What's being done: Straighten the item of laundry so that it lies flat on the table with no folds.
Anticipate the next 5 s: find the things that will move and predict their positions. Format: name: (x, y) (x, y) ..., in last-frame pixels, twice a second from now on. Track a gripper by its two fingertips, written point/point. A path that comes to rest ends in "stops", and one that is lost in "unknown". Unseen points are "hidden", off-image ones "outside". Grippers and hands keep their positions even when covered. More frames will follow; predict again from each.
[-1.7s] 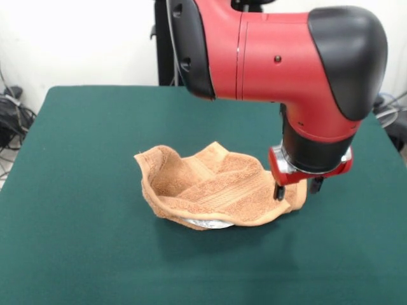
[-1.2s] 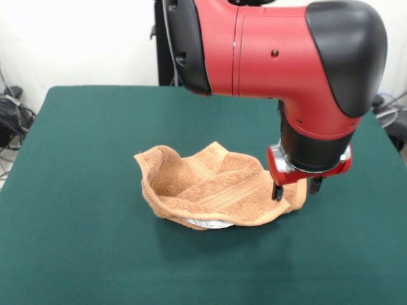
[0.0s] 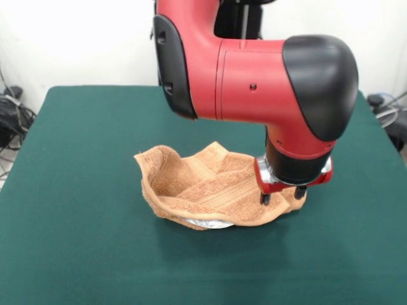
gripper: (296, 197)/(272, 203) (284, 200)/(283, 200) (284, 199)/(284, 199) (285, 198)/(285, 198) (297, 195)/(272, 201) (297, 197)/(272, 202) (297, 206)/(272, 211) (297, 208)/(272, 213) (297, 208)/(272, 214) (294, 209)/(270, 215) (292, 210)/(268, 215)

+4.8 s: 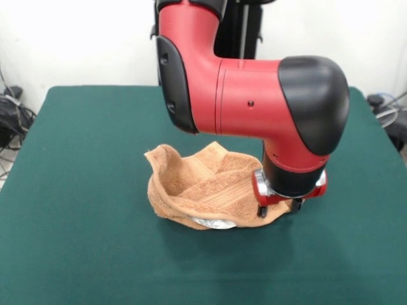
gripper: (292, 210)/(269, 215) (292, 210)/(268, 215) (280, 213)/(280, 213) (281, 213)/(281, 213) (282, 210)/(282, 210) (283, 205)/(283, 205) (283, 203)/(283, 203) (285, 198)/(285, 198) (293, 187)/(293, 187) stops

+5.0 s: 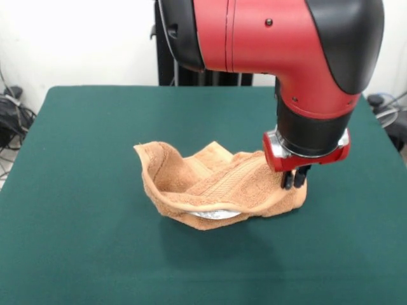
orange towel: (220, 185) (229, 179) (249, 161) (264, 169) (268, 167) (264, 160) (261, 157) (256, 161) (250, 166) (249, 159) (251, 155)
gripper: (294, 186)/(294, 186) (312, 175)/(312, 175) (367, 150)/(367, 150) (378, 147)/(378, 147) (373, 139)/(373, 139) (364, 116)/(364, 116) (354, 106)/(354, 106) (327, 121)/(327, 121) (297, 104)/(297, 104) (280, 85)/(280, 85) (279, 77)/(279, 77)

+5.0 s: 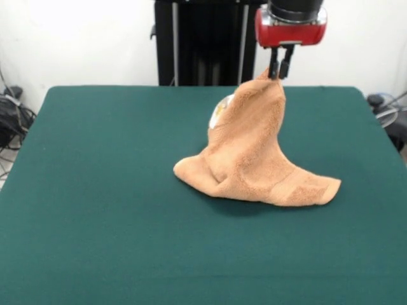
orange towel: (251, 155) (254, 151) (263, 142) (265, 133) (265, 133) (267, 134) (268, 135) (269, 132) (262, 141) stops
gripper: (279, 77)/(279, 77) (290, 74)/(290, 74) (301, 61)/(301, 61) (304, 52)/(304, 52) (305, 53)/(305, 53) (314, 63)/(314, 63) (315, 67)/(315, 67) (312, 62)/(312, 62) (322, 61)/(302, 61) (325, 61)/(305, 60) (300, 73)/(280, 71)

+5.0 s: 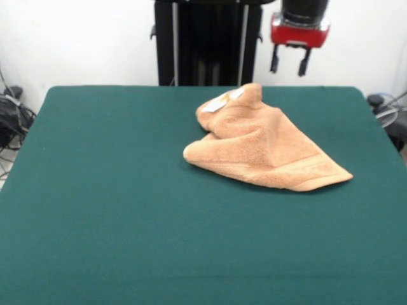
gripper: (296, 75)/(276, 73) (288, 89)/(267, 87) (296, 96)/(274, 95) (313, 84)/(291, 85) (311, 93)/(287, 93) (324, 82)/(299, 84) (332, 77)/(307, 79) (325, 90)/(300, 91) (314, 102)/(290, 104) (306, 104)/(284, 105) (305, 108)/(284, 109)

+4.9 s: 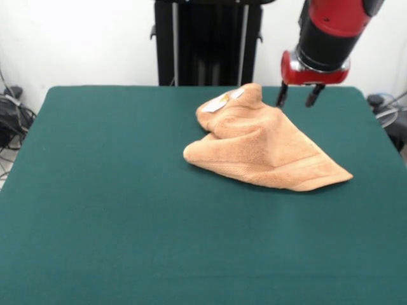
gripper: (306, 105)/(285, 106) (298, 116)/(278, 117) (292, 125)/(272, 126) (291, 124)/(271, 124) (294, 122)/(275, 122) (294, 121)/(275, 121) (295, 125)/(275, 124) (303, 137)/(283, 138) (320, 149)/(300, 151) (327, 152)/(308, 154) (328, 152)/(308, 154)

